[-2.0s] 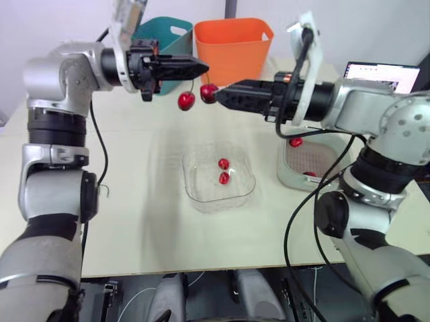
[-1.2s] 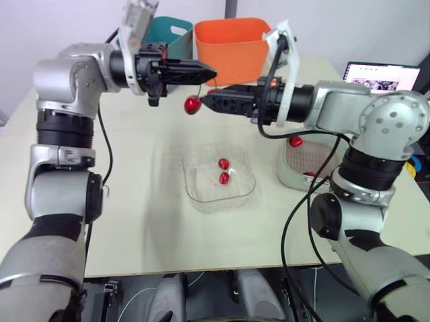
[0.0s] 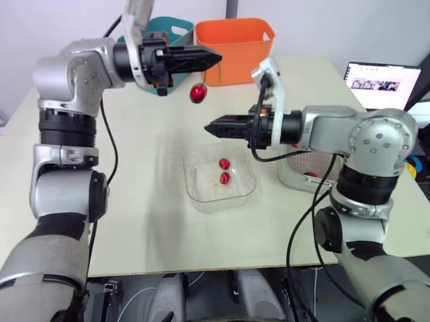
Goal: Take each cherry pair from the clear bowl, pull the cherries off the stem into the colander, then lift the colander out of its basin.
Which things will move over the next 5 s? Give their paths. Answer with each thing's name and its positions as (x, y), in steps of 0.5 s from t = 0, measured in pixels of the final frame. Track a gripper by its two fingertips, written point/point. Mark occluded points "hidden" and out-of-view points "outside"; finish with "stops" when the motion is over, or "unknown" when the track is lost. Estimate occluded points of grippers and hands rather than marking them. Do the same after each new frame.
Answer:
red cherry: hidden (308, 137) (315, 148) (323, 159) hidden hidden hidden hidden (331, 154) stops
red cherry: (198, 93) (192, 127) (196, 125) (199, 122) (198, 112) (200, 110) (201, 111) (202, 110) (200, 134) (263, 129) (308, 126)
green cherry stem: (212, 70) (205, 111) (209, 109) (213, 106) (212, 93) (213, 90) (214, 91) (214, 91) (211, 85) (198, 100) (176, 117)
left gripper: (222, 58)/(220, 56) (213, 105)/(212, 103) (217, 103)/(216, 101) (222, 100)/(220, 98) (222, 85)/(220, 83) (223, 82)/(221, 80) (223, 83)/(222, 81) (223, 82)/(222, 80) (222, 73)/(221, 71) (209, 89)/(207, 87) (187, 108)/(185, 106)
right gripper: (204, 128)/(209, 125) (290, 139)/(298, 135) (282, 131)/(294, 123) (273, 122)/(291, 112) (224, 122)/(241, 112) (189, 113)/(204, 106) (182, 113)/(200, 106) (186, 112)/(200, 107) (186, 140)/(198, 132) (248, 135)/(259, 127) (281, 122)/(293, 112)

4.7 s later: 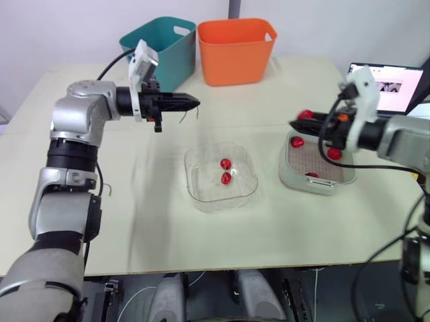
red cherry: (306, 117) (310, 132) (314, 147) (317, 156) hidden hidden hidden hidden hidden hidden (321, 156)
green cherry stem: (189, 112) (168, 120) (146, 128) (128, 140) (114, 159) (94, 165) stops
red cherry: (226, 178) (224, 178) (223, 178) (222, 178) hidden (227, 178) (224, 178) (219, 179) (213, 180) stops
red cherry: (226, 164) (224, 164) (223, 164) (223, 164) (227, 164) (227, 164) (224, 164) (218, 164) (213, 165) stops
green cherry stem: (226, 171) (224, 171) (223, 171) (222, 171) hidden hidden (224, 171) (213, 174) (203, 176) stops
left gripper: (200, 103)/(199, 101) (178, 111)/(176, 109) (155, 119)/(154, 117) (134, 130)/(132, 128) (113, 146)/(112, 144) (117, 149)/(103, 142) (174, 168)/(169, 138) (175, 177)/(171, 146) (177, 186)/(173, 153) (174, 182)/(170, 151) (171, 179)/(167, 148)
right gripper: (289, 123)/(300, 115) (275, 122)/(289, 111) (261, 121)/(277, 107) (232, 136)/(248, 117) (180, 176)/(192, 150) (197, 176)/(209, 153) (216, 187)/(228, 169) (213, 188)/(226, 169) (210, 188)/(223, 169) (207, 190)/(221, 170) (204, 191)/(218, 170)

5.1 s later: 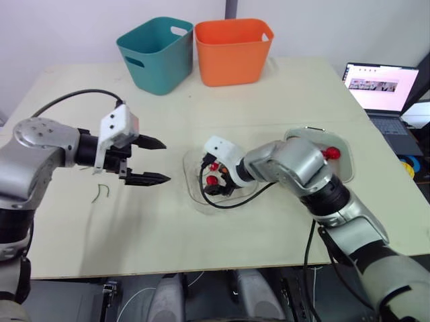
red cherry: (212, 180) (212, 180) (213, 180) (218, 160) (218, 113) (223, 73) (224, 64) (220, 67) (219, 68) (221, 63) (223, 70)
red cherry: (213, 166) (213, 166) (214, 166) (217, 157) (213, 118) (216, 78) (210, 73) (205, 78) (214, 92) (212, 90) (215, 81)
green cherry stem: (203, 176) (203, 176) (204, 175) (207, 159) (204, 110) (208, 62) (207, 50) (204, 55) (205, 64) (205, 58) (207, 60)
left gripper: (171, 178)/(167, 148) (171, 178)/(167, 148) (171, 175)/(166, 144) (170, 164)/(164, 135) (178, 123)/(170, 96) (180, 77)/(174, 52) (190, 56)/(191, 33) (203, 52)/(206, 37) (207, 48)/(208, 42) (195, 36)/(194, 33) (188, 36)/(186, 29)
right gripper: (204, 191)/(218, 170) (206, 188)/(216, 173) (208, 185)/(217, 174) (214, 166)/(221, 155) (212, 120)/(221, 108) (215, 78)/(225, 71) (216, 66)/(226, 62) (212, 71)/(222, 66) (210, 72)/(221, 67) (212, 66)/(223, 62) (213, 76)/(225, 68)

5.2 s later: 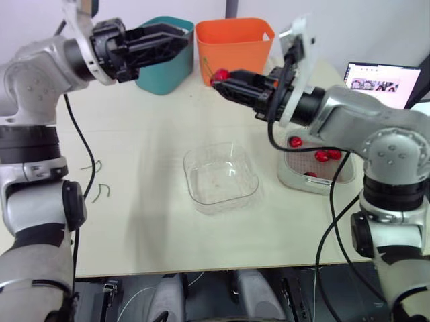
red cherry: (222, 76) (224, 74) (228, 64) (228, 64) (227, 65) (226, 66) (216, 67) (206, 86) (222, 95) (228, 99) (228, 100)
red cherry: (219, 81) (220, 75) (225, 61) (230, 58) (231, 58) (233, 58) (226, 56) (187, 95) (200, 102) (206, 107) (205, 107)
green cherry stem: (208, 66) (208, 63) (214, 54) (215, 57) (214, 57) (213, 57) (206, 52) (182, 78) (198, 82) (204, 88) (204, 88)
left gripper: (189, 41)/(185, 32) (200, 53)/(193, 45) (204, 40)/(196, 34) (221, 45)/(205, 40) (222, 42)/(209, 38) (222, 39)/(214, 35) (217, 32)/(212, 29) (195, 64)/(193, 61) (214, 72)/(212, 68) (220, 77)/(218, 74) (218, 76)/(217, 73)
right gripper: (212, 84)/(226, 74) (214, 79)/(228, 68) (219, 70)/(233, 57) (218, 70)/(233, 57) (217, 72)/(232, 57) (216, 73)/(230, 58) (208, 85)/(234, 51) (245, 96)/(261, 74) (218, 101)/(228, 88) (207, 107)/(224, 90) (212, 107)/(224, 95)

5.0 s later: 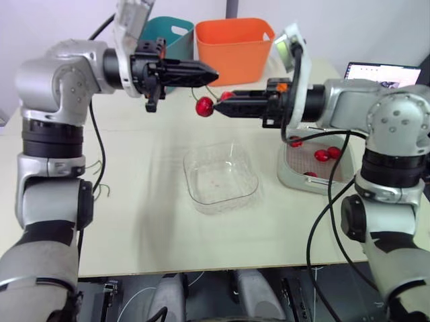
red cherry: (228, 100) (227, 135) (304, 143) (311, 160) (312, 160) (313, 160) (312, 160) (312, 160) hidden (312, 160) (311, 159)
red cherry: (205, 107) (203, 93) (200, 127) (201, 138) (198, 129) (202, 116) (208, 121) hidden hidden hidden hidden
green cherry stem: (204, 88) (205, 74) (203, 113) (204, 127) (200, 116) (203, 99) (209, 105) (211, 104) (211, 103) (203, 118) (200, 125)
left gripper: (218, 76)/(217, 73) (216, 60)/(215, 56) (214, 105)/(213, 102) (215, 120)/(214, 117) (211, 107)/(210, 105) (216, 90)/(215, 87) (223, 96)/(221, 93) (224, 95)/(222, 91) (219, 90)/(218, 87) (210, 108)/(209, 105) (207, 117)/(206, 115)
right gripper: (212, 107)/(224, 95) (214, 142)/(225, 129) (290, 148)/(303, 137) (300, 159)/(314, 146) (273, 128)/(290, 112) (206, 123)/(217, 112) (189, 125)/(203, 115) (194, 125)/(202, 120) (211, 137)/(218, 132) (272, 135)/(280, 130) (298, 144)/(309, 137)

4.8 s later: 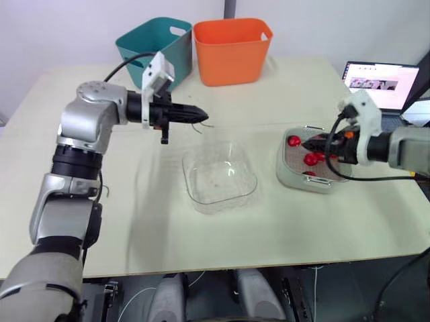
green cherry stem: (201, 125) (198, 125) (164, 132) (106, 156) (90, 178) (84, 183) (77, 188) stops
left gripper: (208, 117)/(207, 115) (205, 117)/(204, 115) (169, 123)/(167, 121) (109, 145)/(107, 143) (105, 160)/(101, 153) (127, 151)/(121, 135) (150, 143)/(140, 116) (176, 170)/(175, 133) (195, 193)/(201, 150) (199, 194)/(205, 150) (199, 188)/(204, 146)
right gripper: (301, 144)/(309, 140) (294, 143)/(310, 132) (247, 150)/(262, 129) (179, 170)/(186, 138) (202, 178)/(211, 148) (275, 163)/(289, 140) (348, 148)/(367, 132) (335, 174)/(346, 150) (315, 192)/(318, 166) (313, 190)/(315, 172) (316, 186)/(319, 172)

